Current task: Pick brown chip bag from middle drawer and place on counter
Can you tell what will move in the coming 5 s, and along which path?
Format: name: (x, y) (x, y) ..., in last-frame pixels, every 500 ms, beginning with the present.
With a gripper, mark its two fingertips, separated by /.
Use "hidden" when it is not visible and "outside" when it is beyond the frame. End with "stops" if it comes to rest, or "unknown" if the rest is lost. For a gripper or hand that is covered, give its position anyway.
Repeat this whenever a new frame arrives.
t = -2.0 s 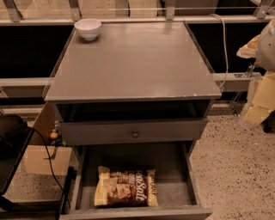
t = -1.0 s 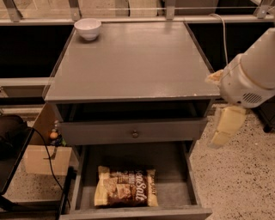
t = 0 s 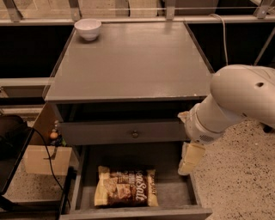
robot gripper: (181, 174)/(178, 116) (180, 175)/(178, 117) (174, 177)/(177, 122) (167, 179)/(176, 129) (162, 182)/(173, 136) (160, 189)/(166, 142) (159, 192)/(162, 145) (156, 194)/(159, 148) (151, 198)/(152, 154) (146, 200)/(146, 159) (142, 202)/(142, 161)

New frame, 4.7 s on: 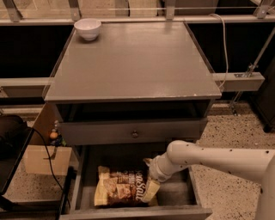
robot gripper: (144, 201)/(144, 160) (141, 202)/(141, 162) (138, 200)/(138, 165) (137, 199)/(136, 169) (136, 201)/(135, 169) (135, 202)/(134, 171) (134, 200)/(133, 171) (133, 199)/(133, 173) (133, 197)/(133, 174) (133, 197)/(133, 174) (133, 192)/(133, 175)

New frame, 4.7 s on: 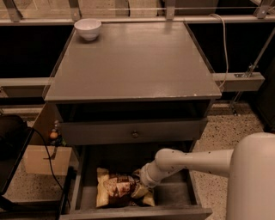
brown chip bag: (125, 189) (125, 187) (125, 185) (125, 183) (128, 181) (133, 175) (133, 171) (131, 166) (129, 157) (126, 146) (125, 139)
robot gripper: (133, 196)/(133, 174) (133, 190)/(133, 175) (133, 187)/(133, 175) (134, 185)/(134, 173) (137, 183)/(137, 171) (142, 177)/(142, 164) (143, 173)/(143, 159) (141, 168)/(142, 154) (139, 158)/(140, 144) (137, 148)/(138, 133) (136, 140)/(138, 123)

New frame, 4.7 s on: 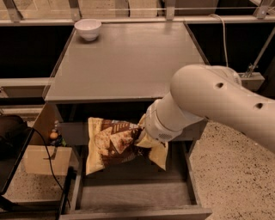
brown chip bag: (125, 143) (125, 137) (125, 131) (124, 121) (121, 103) (118, 85) (114, 72) (113, 67) (117, 65) (119, 65) (120, 64)
robot gripper: (136, 144)/(137, 129) (136, 137)/(138, 120) (137, 130)/(139, 112) (136, 120)/(138, 100) (133, 102)/(135, 81) (129, 84)/(132, 62) (125, 71)/(127, 51) (123, 66)/(125, 48) (126, 66)/(128, 49) (128, 66)/(130, 51) (129, 67)/(132, 52)

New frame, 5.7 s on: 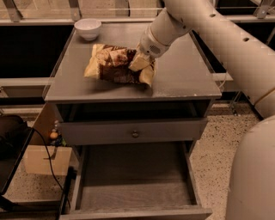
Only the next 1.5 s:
robot gripper: (130, 68)/(133, 53) (130, 68)/(133, 53) (129, 73)/(133, 51) (128, 77)/(132, 49)

